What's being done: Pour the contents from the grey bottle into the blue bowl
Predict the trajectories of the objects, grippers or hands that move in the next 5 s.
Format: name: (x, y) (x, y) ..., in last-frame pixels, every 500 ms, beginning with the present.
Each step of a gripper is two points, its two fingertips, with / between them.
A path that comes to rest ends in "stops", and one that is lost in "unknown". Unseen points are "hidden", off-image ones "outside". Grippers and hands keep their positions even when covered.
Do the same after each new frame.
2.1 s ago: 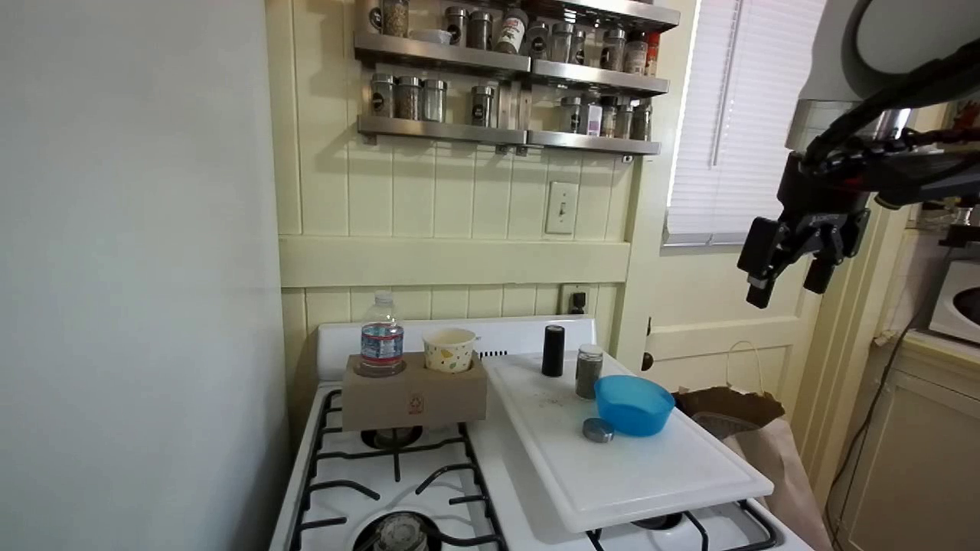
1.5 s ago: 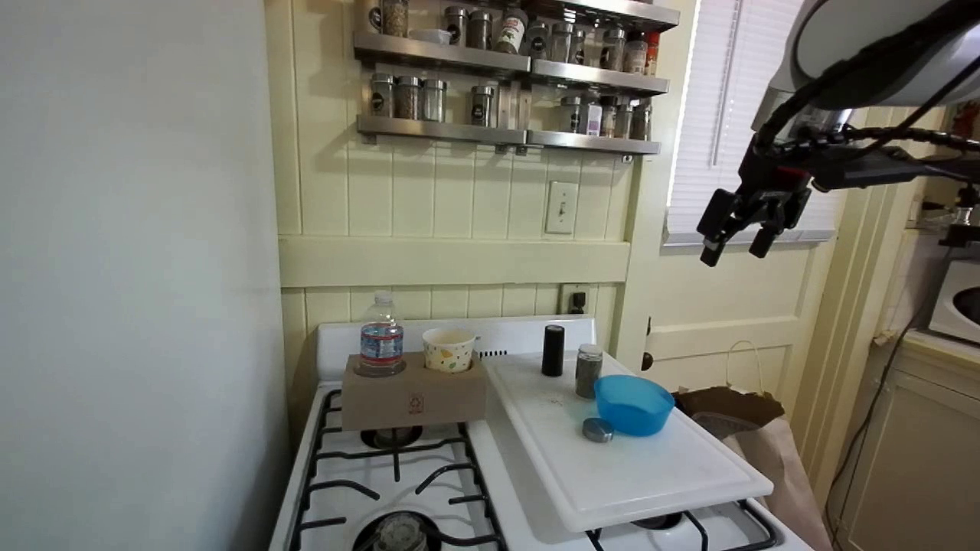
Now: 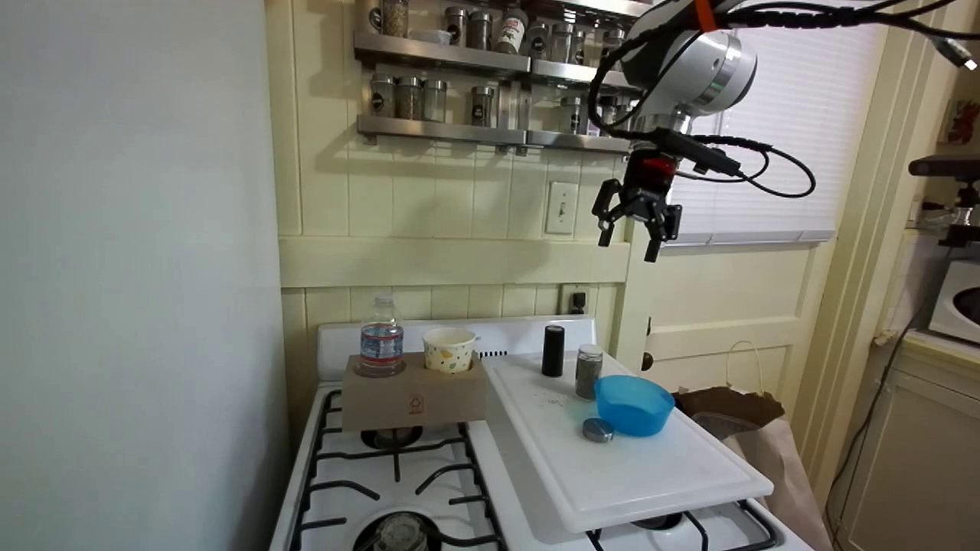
gripper: (650, 263)/(607, 249) (648, 262)/(607, 246) (609, 295)/(576, 273) (579, 321)/(548, 293) (594, 319)/(551, 293) (596, 315)/(554, 292) (596, 315)/(554, 292) (593, 328)/(549, 311) (579, 333)/(538, 328) (587, 330)/(547, 332) (593, 337)/(553, 343)

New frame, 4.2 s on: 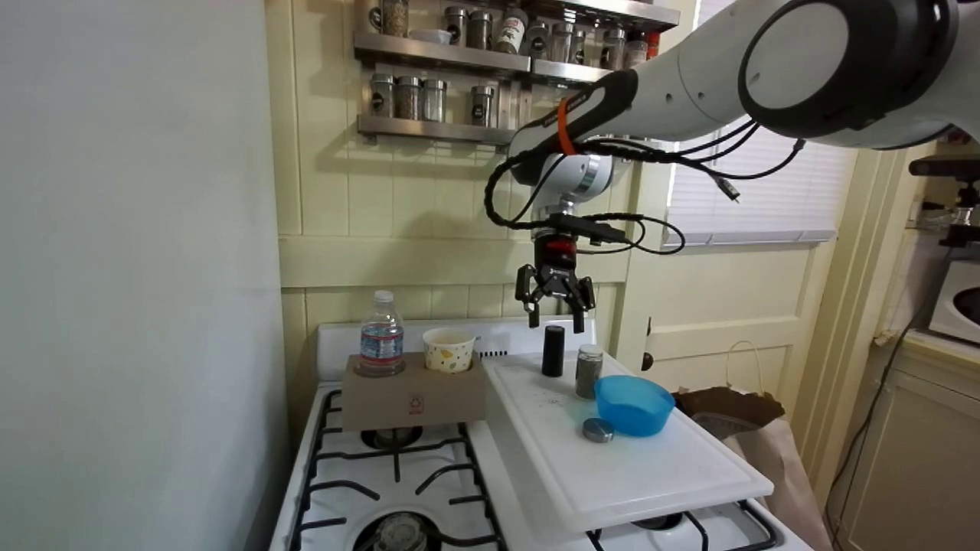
grey spice bottle: (588, 372) (588, 372) (588, 372) (588, 372) (588, 372) (588, 372) (588, 372) (588, 372) (588, 372) (584, 359) (580, 345)
gripper: (579, 333)/(538, 329) (592, 330)/(552, 335) (595, 344)/(555, 350) (599, 356)/(557, 362) (611, 363)/(568, 371) (618, 369)/(574, 377) (606, 369)/(566, 376) (606, 371)/(566, 378) (609, 373)/(570, 380) (603, 379)/(580, 384) (597, 360)/(575, 364)

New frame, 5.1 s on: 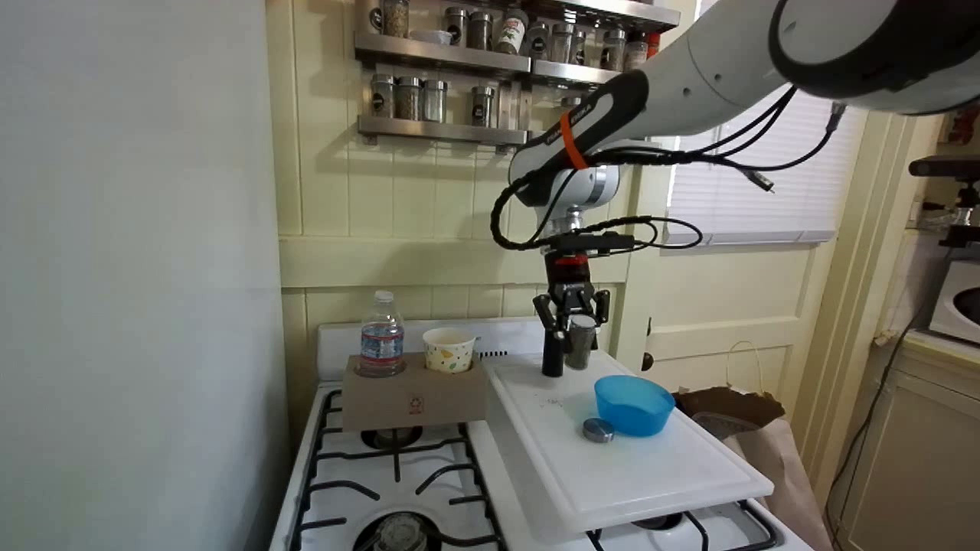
grey spice bottle: (579, 341) (580, 313) (621, 304) (632, 288) (639, 270) hidden hidden hidden hidden hidden hidden
gripper: (594, 351)/(571, 355) (593, 322)/(568, 324) (632, 315)/(605, 314) (658, 308)/(630, 307) (657, 277)/(629, 282) (682, 245)/(652, 252) (702, 205)/(672, 213) (704, 187)/(675, 198) (702, 182)/(674, 195) (670, 212)/(642, 221) (644, 225)/(616, 232)

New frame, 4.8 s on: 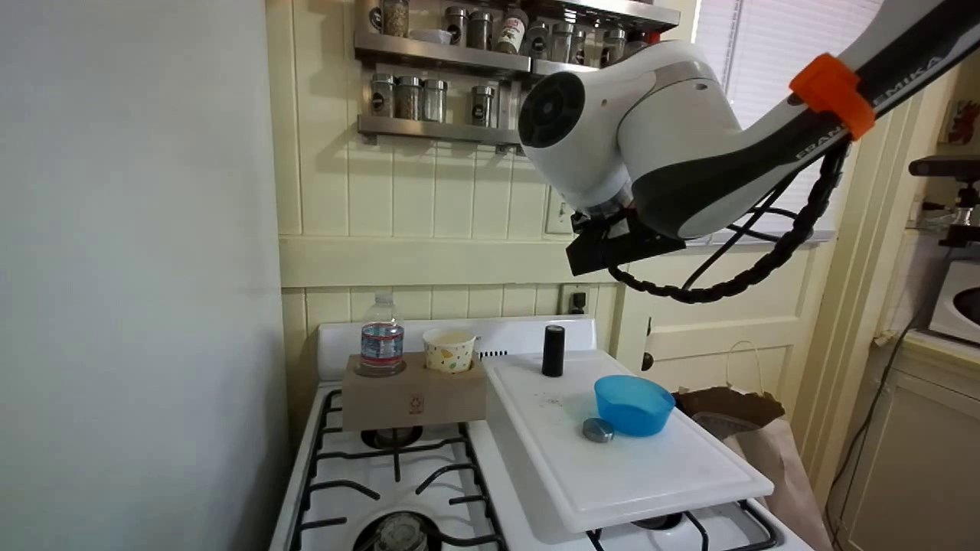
grey spice bottle: hidden hidden hidden hidden (666, 214) (655, 210) hidden hidden hidden (591, 289) (611, 294)
gripper: (644, 225)/(616, 233) (653, 213)/(626, 223) (711, 206)/(680, 216) (715, 206)/(685, 215) (672, 219)/(646, 228) (658, 206)/(632, 215) (637, 234)/(611, 240) (628, 235)/(602, 239) (607, 237)/(583, 240) (596, 290)/(573, 296) (620, 287)/(598, 296)

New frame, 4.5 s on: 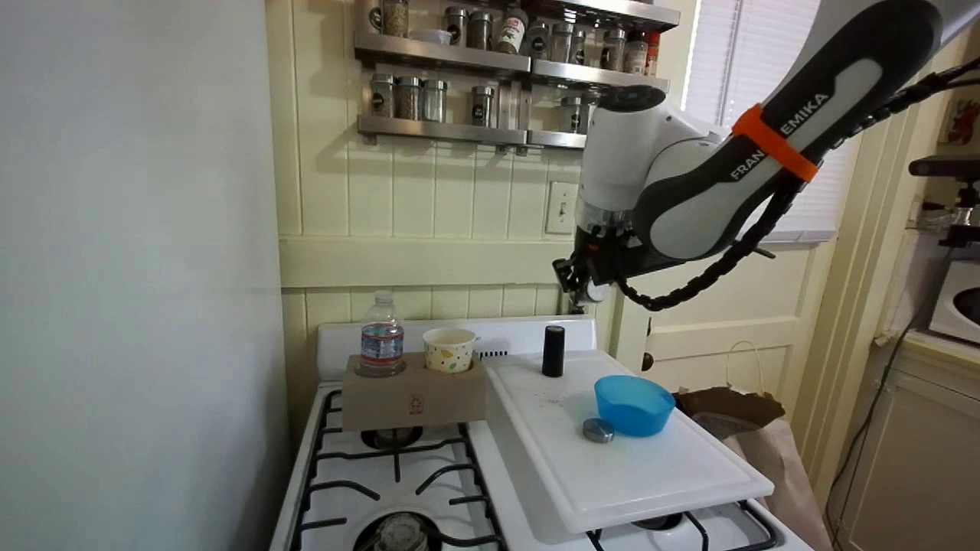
grey spice bottle: (591, 289) (612, 294) (634, 298) (640, 308) (629, 324) (632, 339) (628, 352) (625, 360) stops
gripper: (597, 293)/(574, 300) (620, 287)/(598, 296) (639, 308)/(617, 316) (654, 313)/(632, 318) (637, 338)/(615, 340) (648, 349)/(626, 350) (641, 363)/(619, 364) (640, 372)/(618, 373) (642, 376)/(615, 377) (636, 348)/(595, 349) (637, 318)/(599, 326)

